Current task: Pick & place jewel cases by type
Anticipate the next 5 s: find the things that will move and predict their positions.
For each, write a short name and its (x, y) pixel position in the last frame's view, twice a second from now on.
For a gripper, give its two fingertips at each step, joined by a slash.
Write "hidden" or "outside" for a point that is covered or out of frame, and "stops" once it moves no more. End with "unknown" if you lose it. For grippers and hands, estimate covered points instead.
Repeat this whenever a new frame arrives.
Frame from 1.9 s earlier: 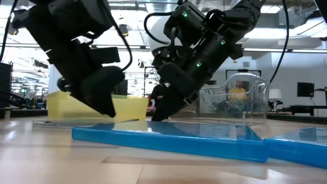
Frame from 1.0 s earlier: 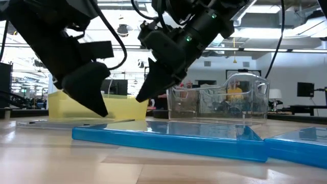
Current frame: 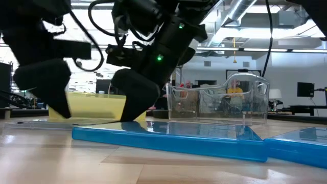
clear slim jewel case: (63, 124) (81, 123) (99, 122) (118, 122) (118, 122) (118, 122) (117, 122) (116, 122) (118, 118) (121, 113) (106, 89)
robot's left gripper: (64, 113)/(65, 119) (59, 123)/(60, 128) (68, 116)/(70, 120) (73, 112)/(74, 116) (74, 113)/(77, 116) (76, 118)/(82, 119) (71, 129)/(77, 130) (74, 128)/(80, 130) (76, 128)/(81, 129) (77, 127)/(82, 129) (80, 125)/(84, 127)
robot's right gripper: (123, 137)/(123, 137) (114, 135)/(114, 135) (94, 120)/(94, 120) (82, 106)/(82, 106) (125, 103)/(125, 103) (159, 126)/(159, 126) (158, 127)/(158, 127) (149, 128)/(149, 128) (145, 125)/(145, 125) (141, 108)/(141, 108) (114, 57)/(114, 57)

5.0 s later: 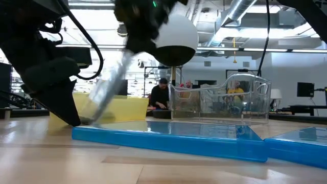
clear slim jewel case: (106, 89) (103, 81) (105, 80) (108, 79) (110, 76) (112, 72) (121, 63) (112, 33) (111, 20) (110, 30) (103, 46)
blue plastic disc case: (171, 139) (182, 140) (196, 142) (205, 143) (205, 143) (213, 144) stops
blue plastic disc case: (304, 146) (309, 147) (316, 146) (321, 146) (321, 146) (318, 140) stops
robot's left gripper: (79, 125)/(84, 127) (94, 110)/(100, 112) (95, 109)/(101, 112) (95, 109)/(102, 111) (109, 100)/(115, 101) (114, 96)/(120, 96) (116, 87)/(121, 88) (108, 55)/(111, 54) (108, 42)/(110, 42) (106, 45)/(109, 45) (99, 57)/(101, 57)
robot's right gripper: (117, 62)/(117, 62) (101, 46)/(101, 46) (106, 63)/(106, 63) (110, 64)/(112, 68) (115, 66)/(116, 71) (115, 66)/(116, 71) (113, 62)/(114, 67) (103, 29)/(105, 35) (102, 21)/(104, 25) (100, 23)/(102, 26) (95, 36)/(97, 38)

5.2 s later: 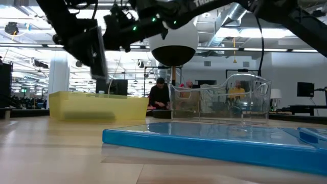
clear slim jewel case: (98, 55) (97, 76) (99, 76) (97, 76) (88, 74) (80, 72) (71, 67) (66, 65) (62, 65) (59, 71) (53, 77)
yellow plastic bin: (99, 106) (99, 106) (99, 106) (99, 106) (92, 106) (86, 107) (81, 107) stops
robot's left gripper: (89, 65)/(91, 66) (86, 81)/(88, 82) (88, 80)/(90, 81) (88, 79)/(90, 81) (89, 78)/(89, 80) (90, 83)/(89, 84) (90, 72)/(88, 73) (87, 72)/(85, 73) (79, 75)/(76, 76) (73, 78)/(70, 79) (66, 87)/(63, 88)
robot's right gripper: (87, 47)/(89, 48) (87, 65)/(87, 66) (89, 66)/(89, 66) (89, 66)/(89, 66) (88, 66)/(88, 66) (83, 65)/(83, 65) (76, 53)/(76, 53) (79, 49)/(80, 50) (80, 43)/(80, 44) (78, 45)/(78, 46) (73, 49)/(74, 49)

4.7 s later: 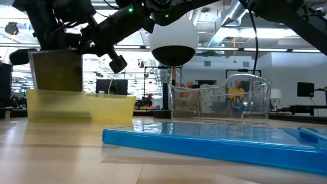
clear slim jewel case: (57, 76) (51, 78) (78, 111) (92, 113) (92, 113) (92, 113) (92, 113) (92, 113) (96, 113) (100, 112) (105, 111)
yellow plastic bin: (81, 107) (78, 107) (74, 107) (74, 107) (74, 107) (74, 107) (74, 107) (74, 107) (78, 107) (82, 106) (87, 106)
robot's left gripper: (67, 86)/(64, 87) (66, 86)/(62, 87) (67, 85)/(63, 87) (72, 83)/(69, 84) (82, 77)/(80, 78) (92, 55)/(93, 53) (65, 78)/(76, 75) (65, 96)/(79, 92) (65, 107)/(80, 104) (77, 109)/(92, 104) (89, 114)/(103, 108)
robot's right gripper: (77, 49)/(77, 50) (68, 48)/(69, 49) (49, 47)/(50, 48) (70, 70)/(70, 71) (92, 83)/(92, 84) (119, 82)/(119, 82) (151, 97)/(151, 97) (173, 89)/(172, 89) (190, 76)/(190, 76) (187, 73)/(187, 73) (184, 71)/(184, 71)

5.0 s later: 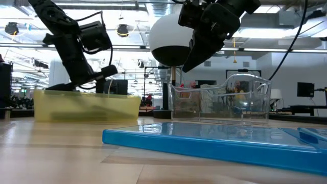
clear slim jewel case: (105, 111) (109, 107) (110, 103) (96, 101) (82, 100) (69, 97) (62, 90) (59, 86) (61, 97) (58, 107) (51, 111)
yellow plastic bin: (87, 106) (93, 106) (96, 106) (88, 106) (80, 106) (74, 106) (71, 106) stops
robot's left gripper: (89, 114)/(103, 108) (100, 106)/(103, 105) (99, 95)/(101, 94) (82, 92)/(84, 91) (72, 85)/(74, 84) (57, 88)/(60, 87) (50, 73)/(52, 73) (49, 74)/(51, 73) (45, 74)/(51, 73) (41, 75)/(51, 73) (72, 64)/(77, 60)
robot's right gripper: (184, 71)/(184, 71) (184, 71)/(183, 71) (181, 69)/(181, 69) (179, 67)/(179, 68) (179, 67)/(179, 68) (176, 65)/(176, 66) (176, 65)/(176, 65) (174, 63)/(174, 64) (174, 63)/(174, 64) (174, 63)/(174, 64) (178, 66)/(178, 66)

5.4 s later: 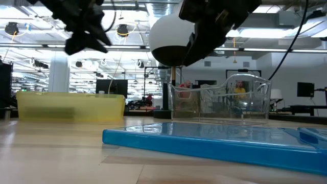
blue plastic disc case: (215, 144) (215, 144) (215, 144) (215, 144) (215, 144) (215, 144) (215, 144) (215, 144) (139, 141) (128, 133) (123, 130)
robot's left gripper: (109, 52)/(112, 46) (129, 44)/(131, 37) (151, 26)/(152, 17) (173, 45)/(176, 39) (177, 67)/(182, 61) (151, 33)/(162, 12) (122, 57)/(139, 32) (105, 72)/(119, 50) (56, 83)/(68, 59) (18, 113)/(25, 103) (60, 93)/(71, 78)
robot's right gripper: (186, 63)/(186, 63) (211, 43)/(211, 44) (240, 16)/(240, 17) (257, 7)/(256, 8) (271, 11)/(270, 12) (268, 78)/(267, 79) (264, 97)/(263, 97) (281, 120)/(279, 120) (199, 130)/(198, 130) (169, 120)/(168, 120) (153, 102)/(153, 102)

